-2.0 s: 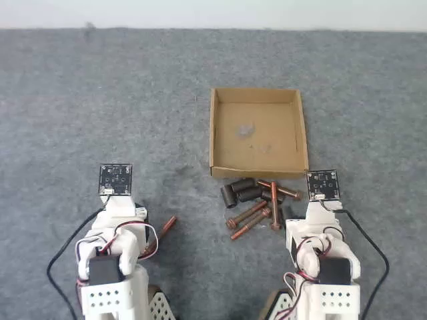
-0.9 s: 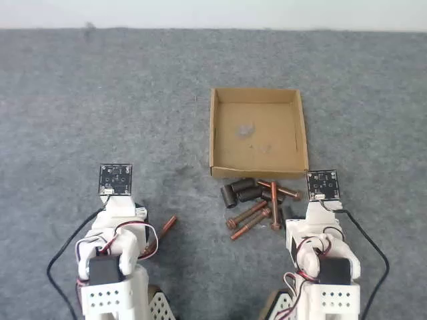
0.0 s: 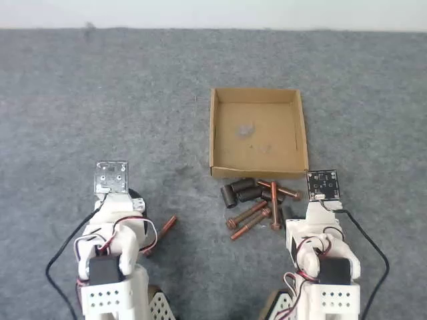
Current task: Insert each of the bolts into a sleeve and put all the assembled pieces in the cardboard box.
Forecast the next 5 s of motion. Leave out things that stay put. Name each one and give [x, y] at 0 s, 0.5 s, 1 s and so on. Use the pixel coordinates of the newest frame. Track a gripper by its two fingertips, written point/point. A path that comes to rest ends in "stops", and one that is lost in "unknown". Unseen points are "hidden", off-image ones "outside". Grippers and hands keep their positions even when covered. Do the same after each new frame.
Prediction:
left gripper: [123, 191]/[129, 191] [118, 192]/[123, 192] [100, 192]/[105, 191] [103, 195]/[108, 194] [112, 200]/[117, 199] [115, 203]/[120, 203] [116, 203]/[121, 203] [116, 201]/[122, 201] [117, 200]/[123, 200] [118, 198]/[124, 198] [121, 197]/[127, 197]
right gripper: [304, 217]/[309, 217] [300, 193]/[305, 193] [297, 196]/[303, 195] [293, 198]/[299, 196] [286, 204]/[294, 201] [282, 211]/[292, 207] [280, 215]/[294, 209] [279, 216]/[294, 209] stops

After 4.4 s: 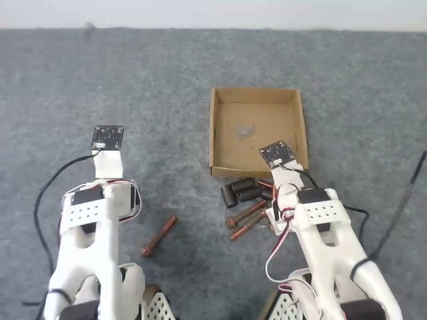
left gripper: [117, 198]/[123, 198] [120, 197]/[127, 197] [123, 196]/[130, 196] [161, 194]/[169, 196] [201, 189]/[209, 194] [222, 183]/[232, 189] [245, 188]/[259, 200] [260, 188]/[274, 200] [263, 193]/[277, 207] [266, 197]/[279, 212] [266, 196]/[279, 211]
right gripper: [277, 217]/[294, 209] [276, 216]/[291, 210] [276, 216]/[288, 210] [277, 216]/[288, 211] [279, 215]/[290, 210] [286, 213]/[297, 209] [325, 205]/[336, 206] stops

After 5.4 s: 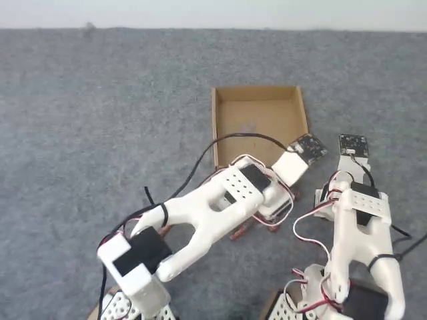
copper bolt: [277, 207] hidden hidden hidden hidden [137, 172] hidden hidden hidden hidden [159, 157]
copper bolt: [250, 223] [250, 223] [246, 222] [241, 220] [236, 218] [232, 217] stops
left gripper: [268, 197]/[280, 211] [270, 201]/[281, 213] [273, 202]/[279, 208] [222, 191]/[228, 193] [171, 180]/[177, 178] [132, 171]/[138, 167] [136, 173]/[143, 170] [141, 174]/[148, 174] [146, 171]/[153, 172] [159, 156]/[166, 159] [158, 153]/[164, 157]

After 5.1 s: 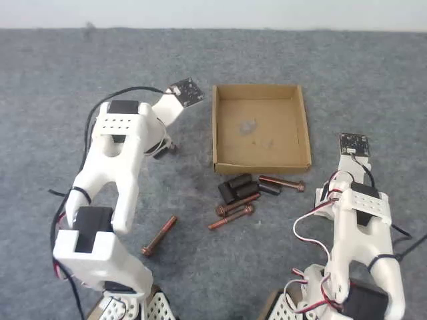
copper bolt: [159, 157] hidden hidden [176, 161] [177, 162] [177, 163] [177, 163] [178, 163] [172, 162] [162, 169] [149, 170]
left gripper: [157, 152]/[163, 157] [161, 150]/[168, 157] [165, 149]/[175, 155] [171, 147]/[187, 146] [169, 148]/[192, 148] [171, 151]/[193, 154] [173, 153]/[191, 155] [176, 153]/[186, 155] [171, 152]/[178, 154] [161, 158]/[168, 160] [147, 157]/[155, 158]
right gripper: [328, 205]/[339, 206] [328, 204]/[339, 206] [328, 204]/[340, 205] [328, 204]/[340, 205] [328, 204]/[340, 205] [328, 204]/[340, 205] [328, 204]/[340, 205] [328, 204]/[340, 205] [328, 204]/[340, 205] [329, 199]/[340, 200] [332, 161]/[344, 162]

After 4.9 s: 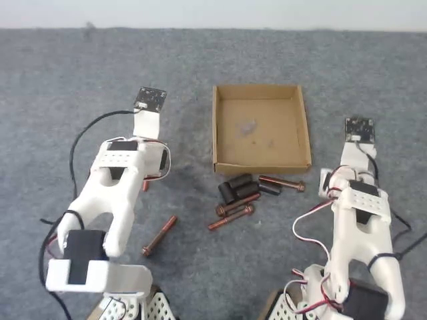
copper bolt: [149, 171] [149, 167] [149, 167] [149, 166] [149, 165] hidden [187, 123] [192, 135] [195, 148] [196, 154] [196, 158]
black sleeve: hidden [330, 106] [289, 96] [268, 127] [254, 148] [252, 150] [237, 159] [219, 176] [215, 182] [212, 185] [211, 186]
left gripper: [147, 157]/[155, 159] [147, 153]/[155, 155] [147, 153]/[155, 155] [147, 152]/[155, 154] [148, 146]/[155, 147] [159, 128]/[167, 129] [183, 114]/[191, 115] [188, 126]/[197, 127] [191, 140]/[200, 141] [192, 146]/[200, 148] [191, 150]/[200, 152]
right gripper: [333, 171]/[344, 172] [324, 105]/[336, 104] [282, 95]/[295, 93] [261, 126]/[275, 123] [247, 147]/[261, 143] [244, 150]/[258, 146] [230, 160]/[244, 155] [213, 177]/[225, 171] [209, 185]/[221, 178] [206, 187]/[218, 180] [206, 188]/[218, 181]

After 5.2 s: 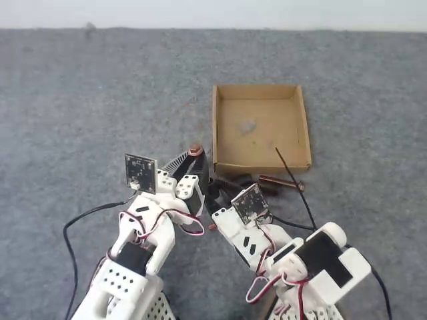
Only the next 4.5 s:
copper bolt: [195, 159] [197, 160] [197, 161] [200, 162] [209, 163] [217, 166] [218, 173] [219, 173] [222, 172] [225, 171]
black sleeve: [211, 187] [211, 186] [211, 184] [212, 182] [215, 179] [218, 177] [218, 177] [219, 177] [222, 176] [225, 175]
left gripper: [191, 152]/[199, 154] [192, 152]/[201, 155] [193, 153]/[202, 156] [196, 155]/[205, 157] [205, 157]/[214, 160] [212, 159]/[225, 163] [213, 157]/[244, 165] [208, 151]/[238, 157] [182, 146]/[203, 148] [156, 140]/[167, 139]
right gripper: [206, 189]/[218, 181] [206, 188]/[218, 180] [206, 186]/[218, 179] [206, 184]/[218, 177] [210, 181]/[222, 174] [212, 179]/[225, 172] [213, 180]/[225, 173] [214, 179]/[226, 172] [217, 177]/[229, 170] [221, 174]/[233, 167]

